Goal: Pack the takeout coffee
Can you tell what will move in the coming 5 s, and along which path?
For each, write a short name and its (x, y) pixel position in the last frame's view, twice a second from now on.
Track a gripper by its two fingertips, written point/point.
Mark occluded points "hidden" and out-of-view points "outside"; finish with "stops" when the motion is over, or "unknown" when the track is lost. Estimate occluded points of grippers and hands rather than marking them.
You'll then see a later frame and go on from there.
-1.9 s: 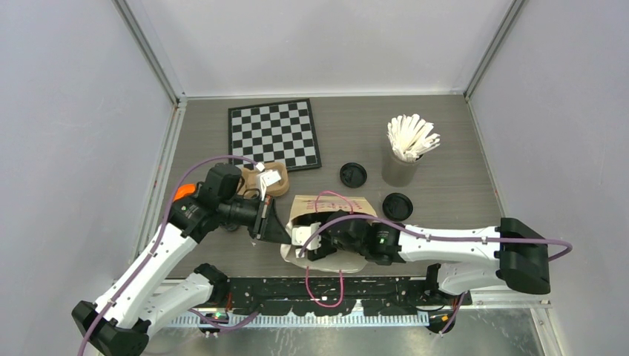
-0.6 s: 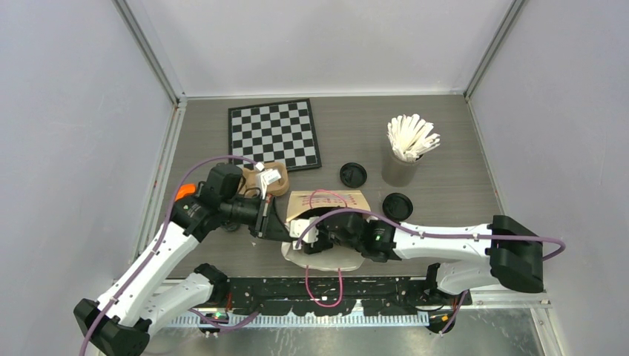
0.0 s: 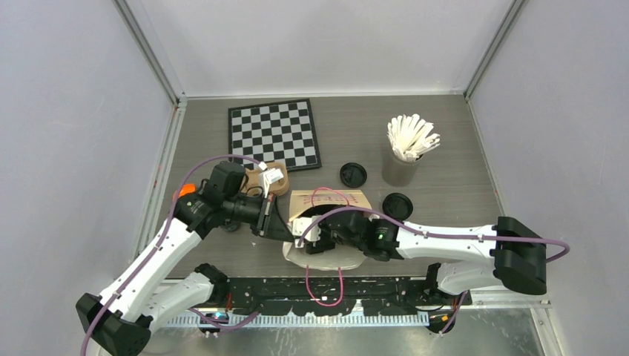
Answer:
paper bag with pink handles: (327, 230) (328, 229) (329, 228) (331, 222) (332, 218) (332, 212) (332, 215) (329, 215) stops
robot's left gripper: (293, 239)/(294, 239) (294, 238)/(295, 238) (295, 237)/(295, 237) (295, 236)/(295, 236) (296, 234)/(296, 234) (299, 230)/(299, 230) (299, 230)/(299, 230) (297, 228)/(297, 228) (285, 220)/(296, 218) (269, 207)/(291, 211) (254, 202)/(279, 209)
robot's right gripper: (314, 231)/(317, 204) (316, 231)/(319, 203) (318, 232)/(321, 203) (320, 230)/(325, 200) (329, 219)/(333, 205) (331, 215)/(336, 201) (338, 210)/(345, 195) (343, 203)/(356, 185) (369, 172)/(395, 158) (394, 138)/(418, 135) (414, 138)/(429, 137)

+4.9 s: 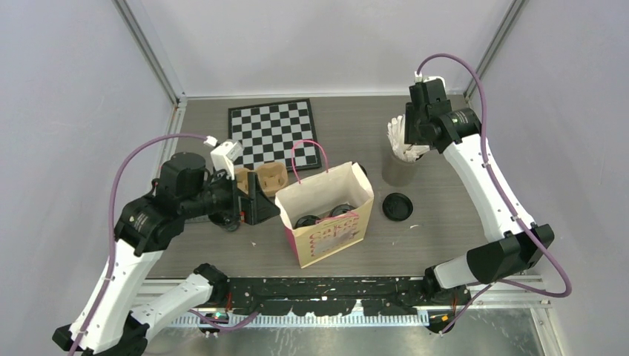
white wrapped straw: (412, 148) (412, 148) (412, 148) (412, 148) (423, 134) (410, 150) (367, 174) (341, 188) (325, 202) stops
robot's left gripper: (256, 202)/(280, 209) (250, 205)/(275, 213) (247, 208)/(272, 215) (243, 207)/(269, 214) (238, 199)/(266, 203) (238, 192)/(266, 196) stops
robot's right gripper: (413, 138)/(428, 137) (418, 137)/(434, 136) (416, 140)/(427, 139) (426, 137)/(426, 137) (449, 107)/(449, 107) (448, 138)/(448, 138) (406, 156)/(406, 156) (370, 166)/(370, 166) (346, 160)/(352, 162) (386, 134)/(404, 137) (421, 130)/(441, 131)

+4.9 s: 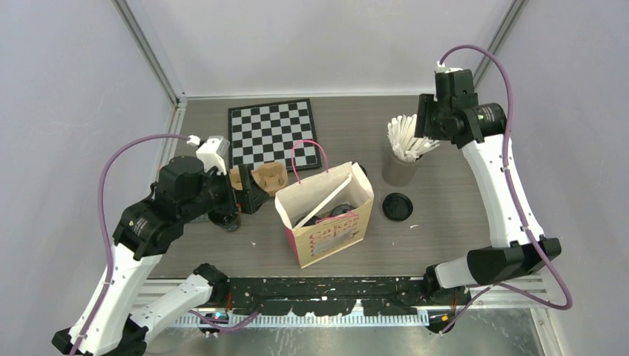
white wrapped straw: (416, 152) (416, 152) (416, 152) (416, 152) (416, 152) (416, 152) (417, 152) (425, 148) (435, 145) (416, 153) (380, 170)
robot's right gripper: (420, 132)/(441, 133) (424, 133)/(438, 136) (428, 147)/(433, 148) (431, 145)/(435, 147) (430, 147)/(436, 149) (430, 149)/(436, 151) (433, 150)/(433, 150) (449, 139)/(449, 139) (471, 138)/(471, 138) (436, 146)/(436, 146) (409, 164)/(409, 164)

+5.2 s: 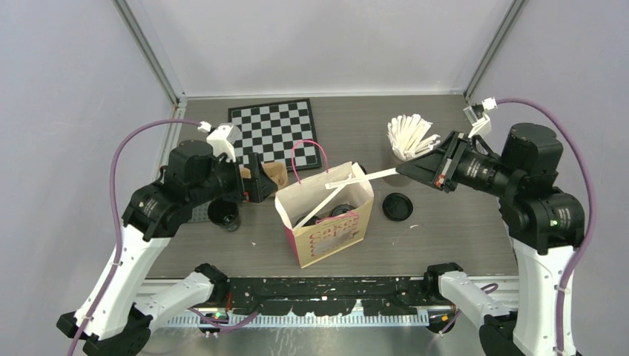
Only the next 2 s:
white wrapped straw: (362, 178) (346, 182) (327, 197) hidden hidden
robot's left gripper: (248, 183)/(277, 185) (250, 187)/(278, 189) (249, 187)/(277, 189) (245, 177)/(274, 180) (232, 161)/(262, 166)
robot's right gripper: (398, 166)/(398, 166) (377, 165)/(377, 165) (351, 180)/(354, 181) (365, 151)/(387, 154) (414, 146)/(444, 152)

